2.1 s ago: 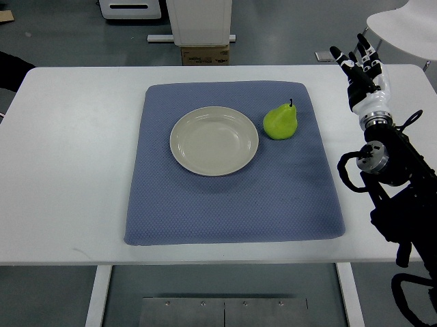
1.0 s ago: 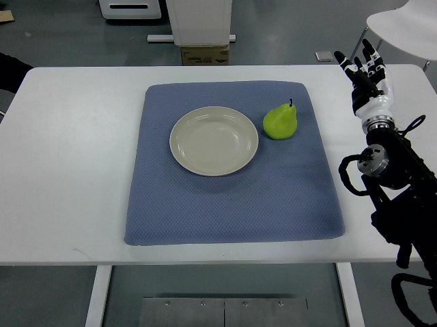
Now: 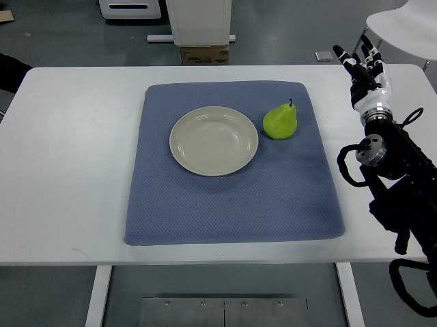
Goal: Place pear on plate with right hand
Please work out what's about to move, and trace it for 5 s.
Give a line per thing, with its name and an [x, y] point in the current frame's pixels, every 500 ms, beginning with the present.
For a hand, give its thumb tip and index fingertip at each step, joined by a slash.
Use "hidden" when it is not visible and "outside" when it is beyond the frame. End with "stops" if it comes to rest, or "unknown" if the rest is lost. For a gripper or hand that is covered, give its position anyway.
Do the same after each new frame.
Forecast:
black and white robot hand: [335, 46]/[363, 35] [309, 64]/[336, 46] [286, 80]/[312, 56] [277, 90]/[301, 62] [267, 100]/[290, 67] [265, 108]/[287, 74] [266, 113]/[287, 79] [266, 118]/[287, 84] [266, 124]/[287, 91] [269, 126]/[290, 95] [267, 122]/[287, 90]

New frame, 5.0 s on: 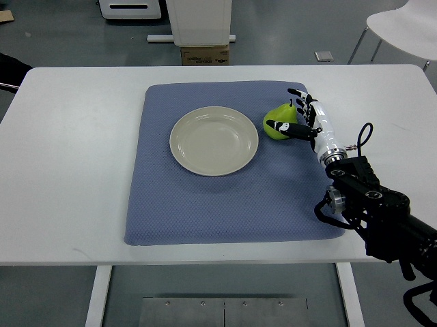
green pear: [280, 122] [279, 124] [281, 130] [282, 132] [279, 132] [279, 129] [282, 110] [271, 91] [248, 96] [227, 105] [219, 118]
black and white robot hand: [267, 122]/[287, 90] [263, 122]/[280, 92] [271, 119]/[278, 90] [276, 118]/[279, 87] [267, 125]/[276, 91] [259, 132]/[275, 98] [262, 113]/[276, 84] [251, 95]/[263, 64] [229, 101]/[236, 69] [210, 112]/[212, 79] [203, 126]/[203, 93]

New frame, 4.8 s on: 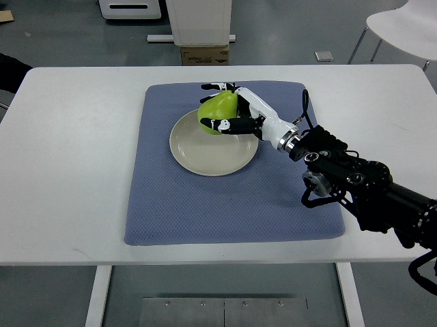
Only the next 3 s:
green pear: [217, 112] [222, 125] [222, 146] stops
black and white robot hand: [201, 121]/[201, 87] [205, 133]/[206, 100] [209, 146]/[211, 105] [210, 147]/[212, 105] [216, 146]/[217, 103] [253, 132]/[258, 90] [279, 113]/[291, 78]

